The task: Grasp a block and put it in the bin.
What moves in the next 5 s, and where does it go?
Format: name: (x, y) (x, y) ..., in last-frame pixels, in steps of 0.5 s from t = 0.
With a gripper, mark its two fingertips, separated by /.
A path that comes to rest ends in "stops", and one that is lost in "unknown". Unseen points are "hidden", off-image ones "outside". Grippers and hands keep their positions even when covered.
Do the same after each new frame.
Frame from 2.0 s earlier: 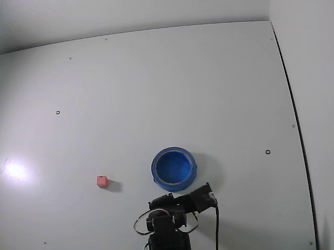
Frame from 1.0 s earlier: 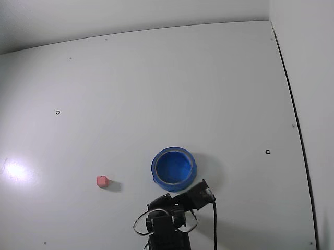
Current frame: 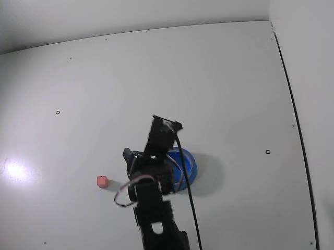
black robot gripper: (148, 168)/(153, 169) (108, 170)/(115, 170) (97, 176)/(111, 174) (94, 178)/(112, 174) (93, 181)/(113, 176) (90, 188)/(108, 181) (89, 190)/(106, 183) (92, 189)/(109, 182) (92, 187)/(109, 181) (92, 182)/(108, 180) (101, 178)/(111, 177)

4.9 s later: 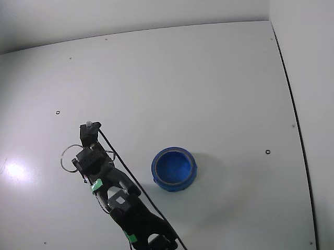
black robot gripper: (98, 182)/(108, 180) (113, 163)/(124, 164) (156, 164)/(165, 168) (168, 164)/(177, 170) (165, 159)/(176, 168) (165, 155)/(174, 165) (167, 156)/(171, 161) (170, 190)/(170, 194) (170, 198)/(171, 203) stops

